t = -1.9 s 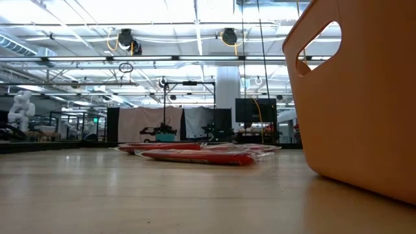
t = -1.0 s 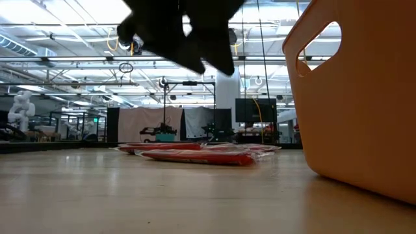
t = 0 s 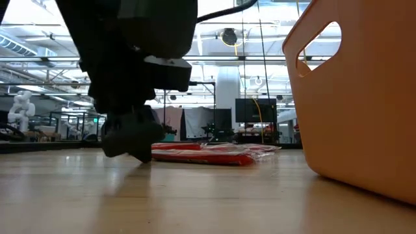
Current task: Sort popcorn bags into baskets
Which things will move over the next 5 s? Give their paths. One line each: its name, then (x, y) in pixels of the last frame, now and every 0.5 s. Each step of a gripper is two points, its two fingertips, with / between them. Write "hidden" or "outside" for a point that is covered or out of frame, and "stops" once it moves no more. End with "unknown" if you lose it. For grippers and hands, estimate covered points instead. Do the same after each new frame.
red popcorn bag: (198, 157) (198, 157) (198, 157) (200, 156) (203, 154) (205, 154) (205, 155) (205, 155) (204, 154) (223, 125) (235, 68)
robot's left gripper: (142, 142)/(145, 162) (155, 152)/(157, 172) (155, 155)/(156, 175) (159, 163)/(159, 175) (168, 171)/(168, 172) (178, 156)/(178, 156) (168, 126)/(168, 127) (151, 149)/(164, 169) (159, 176)/(160, 178) (192, 122)/(192, 122) (207, 53)/(207, 53)

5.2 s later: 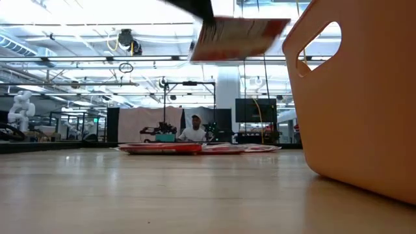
robot's left gripper: (211, 20)/(211, 20) outside outside outside outside outside outside outside outside outside outside

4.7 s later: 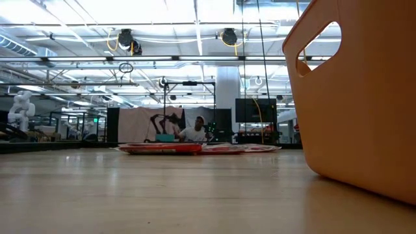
robot's left gripper: outside outside outside outside outside outside outside (227, 47)/(246, 44) (166, 89)/(176, 96) (171, 111)/(177, 117) (124, 131)/(129, 140)

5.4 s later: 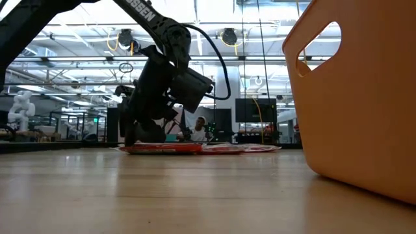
red popcorn bag: (160, 148) (161, 146) (166, 136) (173, 124) (183, 99) hidden hidden hidden hidden hidden hidden
robot's left gripper: (122, 136)/(125, 146) (125, 143)/(128, 152) (130, 143)/(130, 143) (149, 107)/(149, 107) (164, 70)/(164, 70) (181, 30)/(181, 30) outside outside outside outside outside
robot's right gripper: outside outside outside outside outside/(328, 10) (335, 8)/(322, 18) (335, 15)/outside outside outside outside outside

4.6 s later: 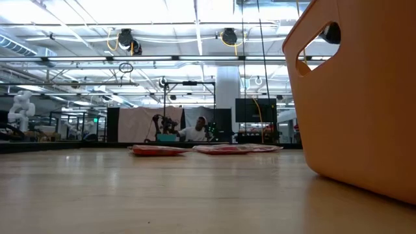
robot's left gripper: outside outside outside outside (181, 25)/(202, 7) (202, 22)/outside (210, 11)/outside (210, 13)/outside (210, 13)/outside (213, 23)/outside (214, 23)/outside

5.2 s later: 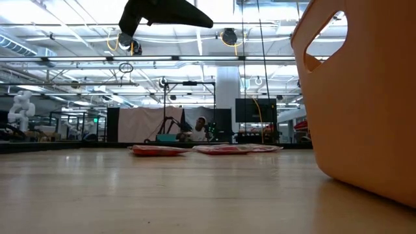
orange plastic basket: (372, 96) (372, 96) (372, 96) (372, 96) (373, 96) (377, 96) (384, 96) stops
robot's left gripper: (213, 22)/outside (213, 21)/outside (228, 39)/(255, 12) outside outside outside outside outside outside outside outside

